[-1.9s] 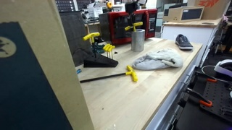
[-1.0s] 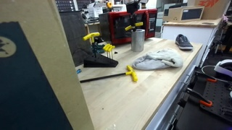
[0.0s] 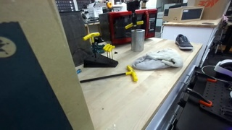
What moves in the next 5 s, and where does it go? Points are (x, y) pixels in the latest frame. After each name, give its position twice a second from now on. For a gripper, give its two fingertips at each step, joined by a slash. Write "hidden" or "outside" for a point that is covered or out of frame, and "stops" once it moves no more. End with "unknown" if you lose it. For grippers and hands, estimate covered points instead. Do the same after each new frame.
yellow T-handle hex key: (135, 32) (135, 21) (132, 14) (130, 9) (126, 4) (123, 4) (120, 6) (114, 7) (106, 9) (99, 10) (96, 12)
silver metal cylinder: (138, 40) (138, 40) (136, 41) (133, 41) stops
gripper: (136, 29)/(136, 30) (136, 17)/(136, 17) (132, 12)/(133, 12) (130, 7)/(132, 7) (126, 2)/(127, 3) (122, 4)/(123, 4) (121, 5)/(122, 5) (113, 8)/(115, 8) (106, 7)/(107, 8) (99, 8)/(100, 9) (93, 11)/(95, 12)

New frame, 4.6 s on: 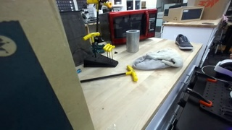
yellow T-handle hex key: (98, 10) (95, 12) (92, 14) (94, 12) (98, 9) (100, 13) (101, 19) (101, 26) (101, 29) (100, 31) (100, 32)
black wedge-shaped hex key stand: (99, 61) (100, 62) (101, 62) (103, 62) (107, 63) (109, 64) stops
gripper: (97, 10)/(99, 10) (92, 11)/(93, 12) (90, 15)/(92, 15) (93, 12)/(95, 12) (98, 9)/(101, 9) (101, 10)/(103, 10) (105, 20)/(107, 19) (102, 26)/(104, 26) (99, 28)/(102, 28) (99, 30)/(101, 30) (99, 30)/(101, 30)

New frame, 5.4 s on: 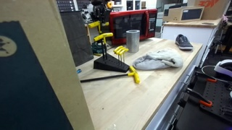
yellow T-handle hex key: (100, 32) (100, 34) (101, 36) (102, 39) (105, 38) (106, 35) (108, 38) stops
black wedge-shaped hex key stand: (110, 64) (110, 64) (110, 64) (111, 64) (113, 64) (114, 61) (116, 62) stops
gripper: (100, 31)/(102, 31) (100, 31)/(102, 31) (100, 34)/(102, 34) (100, 38)/(104, 38) (98, 36)/(108, 37) (99, 32)/(109, 33) (100, 34)/(110, 36) (102, 33)/(111, 36) (102, 33)/(112, 36) (108, 29)/(119, 31) (111, 23)/(121, 25)

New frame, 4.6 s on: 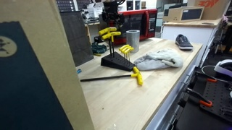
gripper: (109, 28)/(120, 30) (112, 22)/(121, 23) (112, 20)/(115, 20) (107, 24)/(107, 24) (106, 28)/(106, 28) (106, 28)/(106, 28) (107, 28)/(107, 28) (108, 28)/(108, 28) (108, 28)/(108, 28) (108, 26)/(108, 26) (109, 7)/(109, 7)

